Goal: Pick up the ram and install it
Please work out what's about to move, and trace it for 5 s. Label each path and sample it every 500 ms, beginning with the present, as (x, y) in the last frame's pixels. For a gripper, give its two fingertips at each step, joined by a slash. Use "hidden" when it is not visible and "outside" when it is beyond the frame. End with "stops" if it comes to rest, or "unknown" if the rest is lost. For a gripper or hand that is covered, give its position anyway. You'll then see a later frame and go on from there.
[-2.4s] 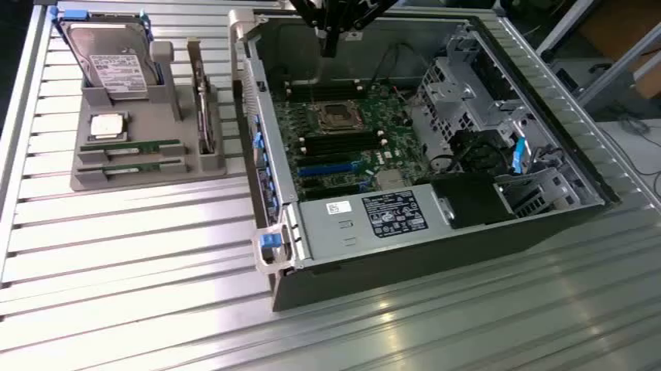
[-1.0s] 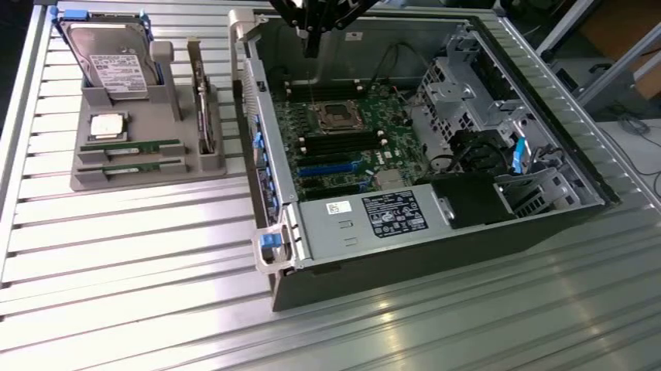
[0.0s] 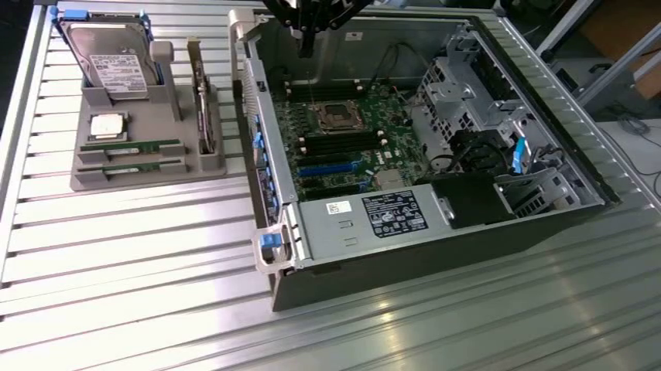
black robot gripper: (303, 57)/(309, 57) (298, 57)/(304, 57) (293, 57)/(299, 57) (289, 57)/(295, 57) (284, 57)/(290, 57) (280, 57)/(286, 57) (276, 57)/(282, 57) (272, 57)/(279, 57) (270, 57)/(276, 57) (267, 58)/(273, 58) (262, 58)/(268, 58)

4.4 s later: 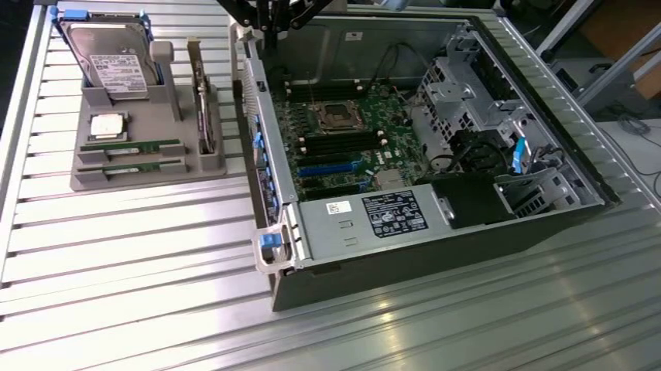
black robot gripper: (268, 58)/(274, 58) (263, 58)/(269, 58) (258, 58)/(264, 58) (254, 58)/(260, 58) (250, 58)/(256, 58) (246, 58)/(253, 58) (242, 58)/(249, 58) (239, 58)/(245, 58) (234, 58)/(241, 58) (230, 59)/(238, 59) (227, 59)/(234, 59)

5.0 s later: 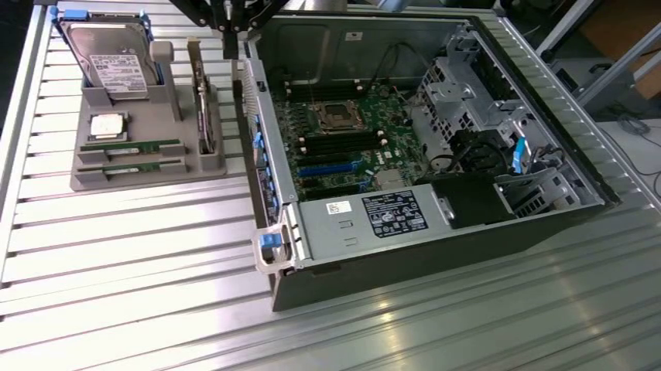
black robot gripper: (227, 59)/(234, 59) (222, 59)/(229, 59) (216, 59)/(224, 59) (211, 59)/(218, 59) (206, 60)/(213, 59) (201, 60)/(208, 60) (195, 60)/(203, 60) (191, 60)/(198, 60) (186, 60)/(193, 60) (181, 60)/(188, 60) (176, 60)/(184, 60)

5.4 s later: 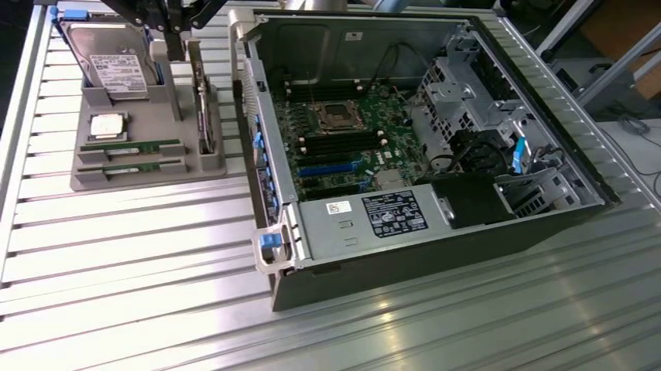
black robot gripper: (172, 61)/(181, 60) (168, 61)/(176, 60) (163, 61)/(171, 60) (159, 61)/(166, 61) (154, 61)/(161, 61) (150, 61)/(157, 61) (145, 61)/(152, 61) (140, 61)/(147, 61) (135, 61)/(143, 61) (130, 61)/(137, 61) (126, 61)/(133, 61)

